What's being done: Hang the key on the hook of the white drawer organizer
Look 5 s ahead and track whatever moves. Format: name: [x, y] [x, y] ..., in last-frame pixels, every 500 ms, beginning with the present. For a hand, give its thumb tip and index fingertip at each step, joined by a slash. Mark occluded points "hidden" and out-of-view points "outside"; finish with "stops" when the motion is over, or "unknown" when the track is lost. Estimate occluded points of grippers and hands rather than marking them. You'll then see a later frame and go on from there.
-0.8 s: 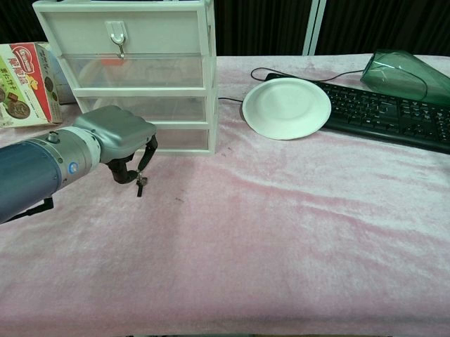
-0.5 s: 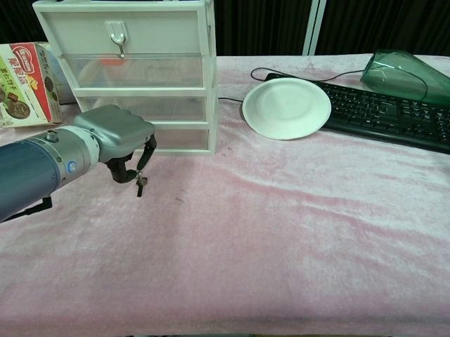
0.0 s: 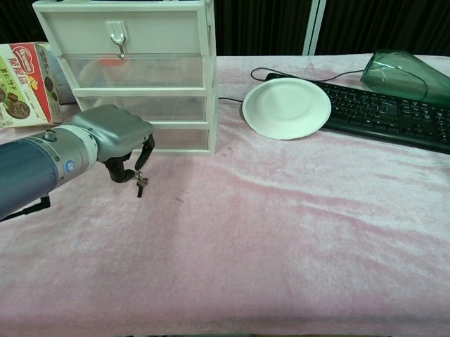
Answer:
metal key on ring: [141, 183] [141, 183] [142, 183] [146, 172] [155, 128] [160, 78] [145, 58] [131, 62] [125, 67] [129, 66] [131, 65]
five-fingered robot hand: [133, 173]/[137, 168] [134, 174]/[139, 170] [136, 174]/[141, 170] [142, 162]/[146, 159] [150, 116]/[154, 112] [150, 61]/[155, 57] [134, 39]/[140, 36] [121, 44]/[127, 41] [115, 51]/[121, 48] [118, 50]/[124, 47] [121, 49]/[127, 47]

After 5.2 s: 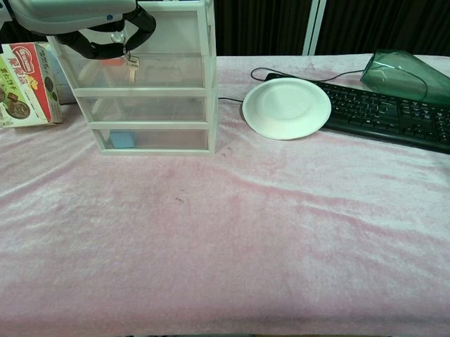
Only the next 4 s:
metal key on ring: [132, 65] [127, 70] [125, 68] [123, 66] [119, 65] [114, 63] [124, 73] stops
five-fingered robot hand: [122, 49]/[128, 46] [116, 53]/[122, 51] [111, 53]/[118, 50] [109, 55]/[114, 51] [106, 58]/[109, 51] [97, 58]/[106, 46] [91, 64]/[111, 45] [63, 65]/[88, 33] [22, 69]/[53, 20]

